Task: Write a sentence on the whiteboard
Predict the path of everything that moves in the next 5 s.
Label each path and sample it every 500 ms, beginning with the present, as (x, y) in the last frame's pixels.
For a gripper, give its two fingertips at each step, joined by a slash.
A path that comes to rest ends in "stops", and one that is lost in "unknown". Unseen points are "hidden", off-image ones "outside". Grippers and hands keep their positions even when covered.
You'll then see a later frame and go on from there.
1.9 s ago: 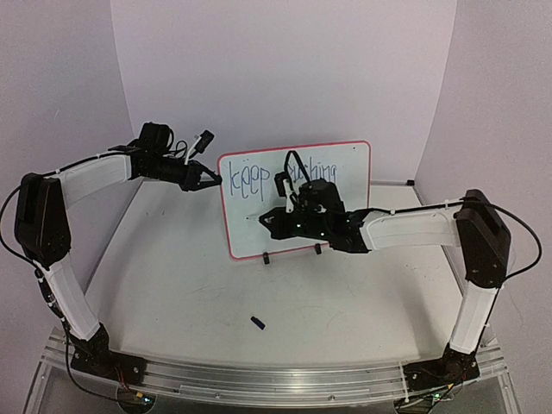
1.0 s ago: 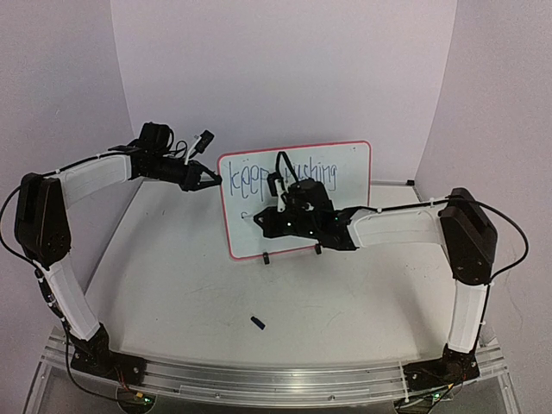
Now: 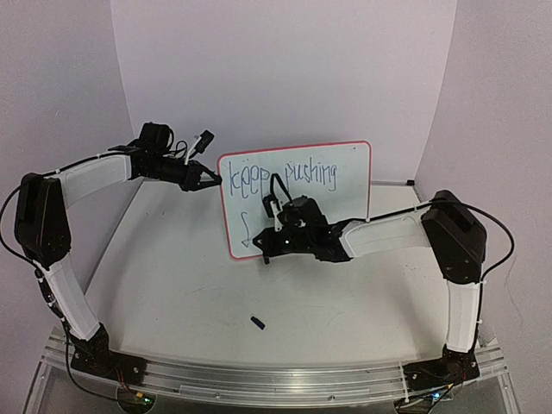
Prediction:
white marker pen: (254, 240) (254, 230) (256, 228) (259, 229) (260, 230) (260, 225) (261, 228) (267, 227) (271, 223) (265, 228) (271, 232)
right gripper: (254, 239)/(254, 242) (254, 229)/(254, 232) (256, 227)/(256, 230) (259, 228)/(259, 231) (260, 229)/(260, 232) (259, 223)/(259, 227) (260, 226)/(260, 231) (266, 226)/(266, 230) (271, 222)/(271, 226) (265, 227)/(265, 231) (271, 231)/(271, 235)

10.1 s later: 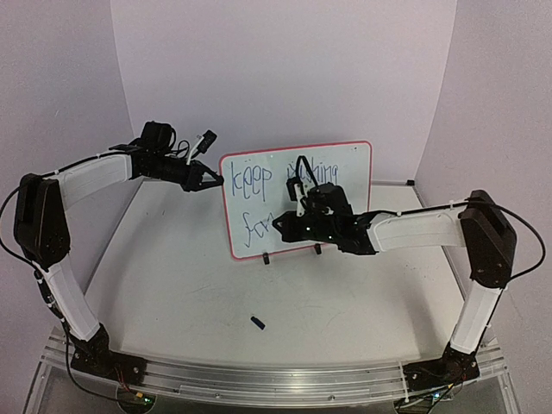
white marker pen: (273, 222) (273, 221) (273, 225) (273, 231) (278, 233) (291, 230) (302, 227) (296, 224) (292, 221) (291, 220) (292, 228)
right gripper: (273, 221)/(273, 225) (273, 220)/(273, 224) (273, 224)/(273, 228) (273, 230)/(273, 234) (278, 232)/(278, 235) (290, 229)/(290, 232) (301, 226)/(301, 229) (295, 222)/(295, 226) (292, 219)/(292, 222) (290, 219)/(290, 223) (292, 228)/(292, 231)

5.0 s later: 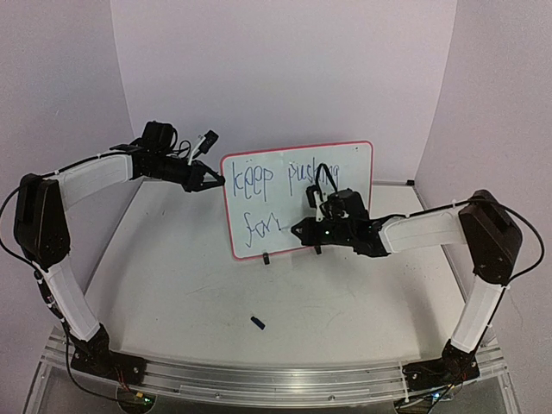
white marker pen: (292, 229) (293, 227) (296, 226) (298, 226) (299, 226) (298, 223) (298, 215) (297, 217) (295, 220) (296, 224) (297, 224)
right gripper: (292, 228)/(292, 231) (293, 226)/(293, 229) (296, 226)/(296, 229) (298, 225)/(298, 229) (298, 226)/(298, 229) (298, 222)/(298, 225) (298, 214)/(298, 218) (296, 216)/(296, 220) (294, 219)/(294, 224) (296, 224)/(296, 227) (297, 224)/(297, 228)

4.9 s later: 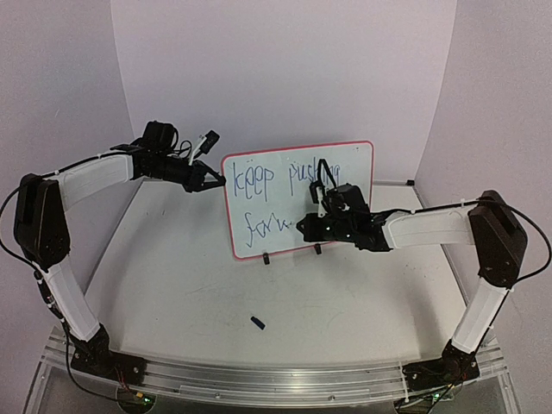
white marker pen: (297, 224) (298, 225) (302, 219) (304, 216) (310, 218) (311, 221) (311, 216) (308, 221) (309, 222) (311, 218) (312, 215)
right gripper: (297, 224)/(297, 228) (298, 225)/(298, 229) (302, 219)/(302, 223) (304, 215)/(304, 219) (309, 217)/(309, 220) (310, 220)/(310, 223) (311, 215)/(311, 219) (308, 220)/(308, 223) (309, 221)/(309, 225) (311, 217)/(311, 221) (312, 214)/(312, 218)

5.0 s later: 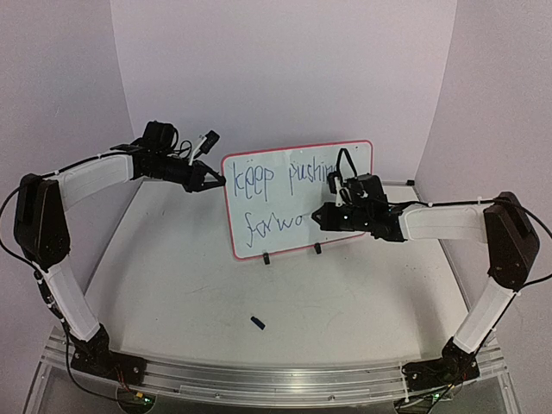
white marker pen: (312, 215) (312, 217) (313, 220) (318, 213) (321, 208) (320, 210) (318, 212) (320, 214) (320, 219) (320, 222) (323, 212)

